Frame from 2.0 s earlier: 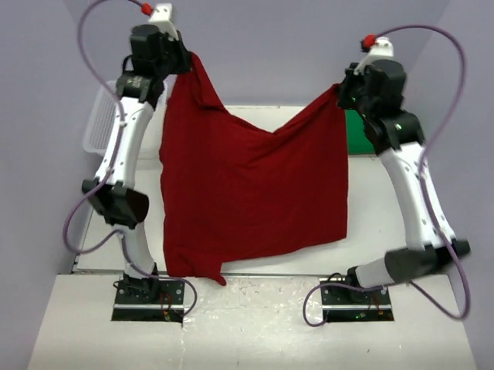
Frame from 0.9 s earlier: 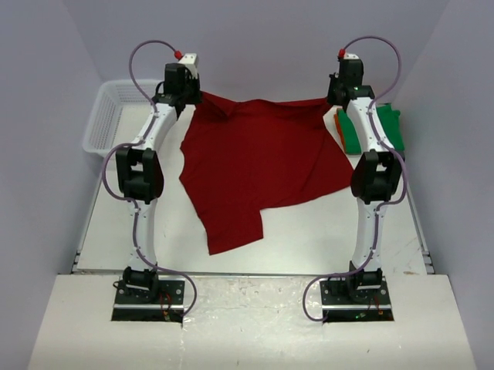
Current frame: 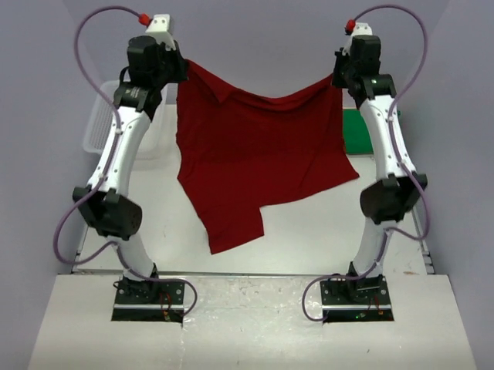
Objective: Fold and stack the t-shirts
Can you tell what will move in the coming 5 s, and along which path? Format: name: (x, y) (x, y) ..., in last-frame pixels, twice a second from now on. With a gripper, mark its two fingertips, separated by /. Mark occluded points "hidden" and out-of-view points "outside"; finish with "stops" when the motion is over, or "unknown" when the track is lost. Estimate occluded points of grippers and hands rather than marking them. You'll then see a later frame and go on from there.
red t-shirt: (255, 153) (251, 145) (264, 146) (235, 90) (241, 98) (250, 148) (249, 160) (249, 164) (249, 161) stops
robot's left gripper: (188, 63)/(188, 63) (117, 58)/(117, 58) (178, 24)/(178, 24) outside (182, 115)/(182, 115) (179, 166)/(179, 166) (172, 191)/(172, 191) (173, 192)/(173, 192) (173, 167)/(173, 167) (175, 165)/(175, 165) (177, 161)/(177, 161)
robot's right gripper: (336, 76)/(336, 76) (408, 85)/(408, 85) (332, 17)/(332, 17) (336, 13)/(336, 13) (314, 127)/(314, 127) (331, 162)/(331, 162) (333, 191)/(333, 191) (339, 192)/(339, 192) (336, 172)/(336, 172) (334, 161)/(334, 161) (331, 155)/(331, 155)

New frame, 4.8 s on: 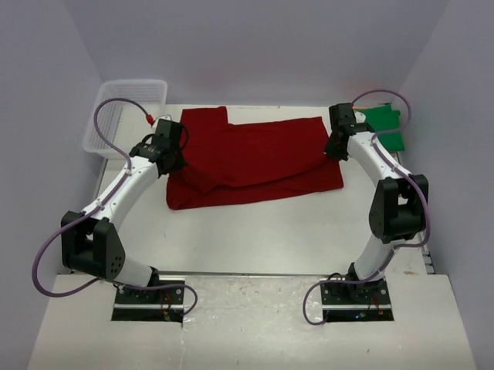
red t-shirt: (249, 160) (249, 159) (249, 159) (249, 157) (249, 156) (249, 156) (249, 156) (249, 156) (248, 158) (245, 161) (240, 167)
robot's left gripper: (177, 166)/(177, 166) (178, 159)/(178, 159) (177, 159)/(177, 159) (177, 154)/(177, 154) (165, 159)/(184, 154) (171, 168)/(185, 165) (191, 189)/(191, 189) (184, 197)/(184, 197) (175, 198)/(175, 198) (166, 205)/(166, 205) (160, 210)/(160, 210)
robot's right gripper: (333, 158)/(333, 158) (329, 156)/(329, 156) (329, 156)/(329, 156) (330, 155)/(330, 155) (330, 152)/(330, 152) (325, 148)/(339, 152) (318, 149)/(318, 149) (314, 165)/(314, 165) (311, 166)/(311, 166) (310, 179)/(310, 179) (310, 195)/(310, 195)

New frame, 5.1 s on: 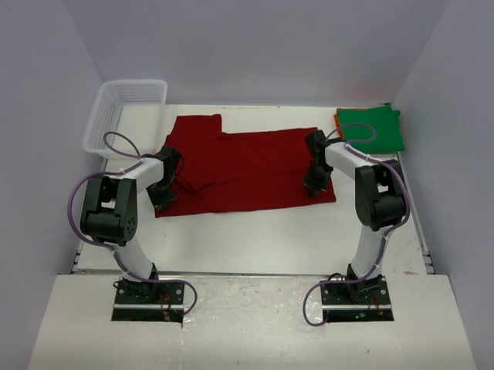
robot's left gripper: (159, 211)/(159, 211) (155, 221)/(155, 221) (159, 197)/(159, 197) (180, 197)/(182, 196) (187, 199)/(187, 199) (189, 204)/(189, 204) (194, 180)/(194, 180) (207, 165)/(207, 165) (200, 170)/(200, 170) (206, 181)/(206, 181) (208, 180)/(208, 180)
robot's right gripper: (311, 196)/(311, 196) (319, 208)/(319, 208) (316, 181)/(316, 181) (315, 173)/(315, 173) (314, 175)/(314, 175) (312, 176)/(312, 176) (311, 175)/(311, 175) (309, 178)/(309, 178) (284, 192)/(284, 192) (281, 198)/(281, 198) (280, 202)/(280, 202)

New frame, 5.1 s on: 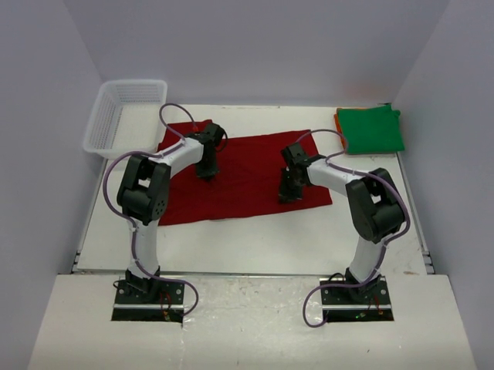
red t-shirt: (235, 176) (238, 184) (234, 196) (231, 211) (232, 215) (234, 219) stops
robot's left gripper: (208, 180)/(208, 180) (205, 188)/(205, 188) (203, 203)/(203, 203) (201, 218)/(201, 218) (195, 224)/(195, 224) (188, 136)/(208, 131) (166, 133)/(182, 128) (166, 151)/(180, 148) (208, 137)/(224, 141) (227, 144)/(240, 152) (228, 145)/(241, 152)
robot's right gripper: (280, 203)/(280, 203) (286, 214)/(286, 214) (286, 230)/(286, 230) (281, 248)/(281, 248) (287, 253)/(287, 253) (291, 165)/(306, 168) (314, 156)/(318, 157) (308, 156)/(313, 157) (300, 154)/(305, 156) (294, 152)/(300, 154) (295, 152)/(301, 154)

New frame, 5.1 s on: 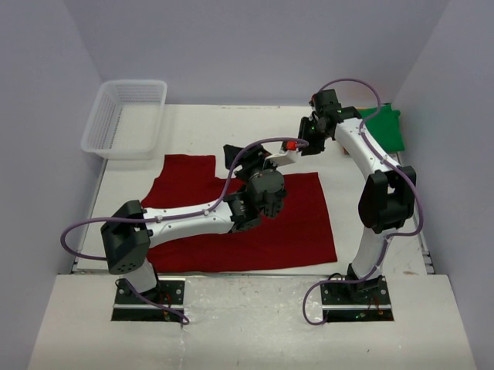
robot's left gripper: (228, 145)/(241, 152) (230, 146)/(242, 154) (231, 147)/(243, 155) (232, 147)/(244, 155) (232, 148)/(243, 157) (232, 149)/(243, 157) (233, 149)/(244, 158) (231, 150)/(243, 159) (178, 127)/(202, 129) (171, 138)/(195, 137) (167, 145)/(189, 140)
robot's right gripper: (295, 152)/(301, 154) (295, 153)/(301, 154) (294, 153)/(301, 154) (292, 154)/(299, 155) (289, 155)/(296, 156) (288, 156)/(295, 157) (283, 160)/(291, 161) (280, 163)/(287, 164) (276, 183)/(276, 183) (268, 202)/(268, 202) (266, 230)/(266, 230)

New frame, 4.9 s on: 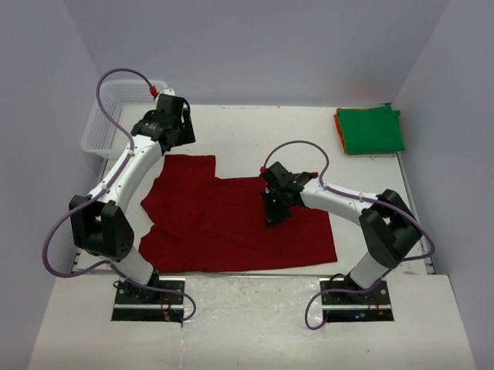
red t-shirt: (234, 220) (234, 220) (242, 217) (249, 215) stops
robot's left gripper: (165, 142)/(187, 138) (169, 145)/(191, 139) (171, 145)/(192, 139) (170, 147)/(193, 141) (162, 149)/(182, 142) (171, 159)/(188, 152) (179, 163)/(189, 159) (185, 163)/(189, 162) (177, 151)/(192, 147) (180, 161)/(192, 158) (190, 164)/(190, 164)
robot's right gripper: (266, 225)/(266, 225) (267, 234)/(267, 234) (278, 230)/(278, 230) (289, 225)/(289, 225) (281, 174)/(289, 175) (305, 162)/(317, 165) (319, 150)/(329, 154) (320, 153)/(330, 157) (318, 153)/(327, 158) (319, 149)/(328, 154) (319, 149)/(329, 153)

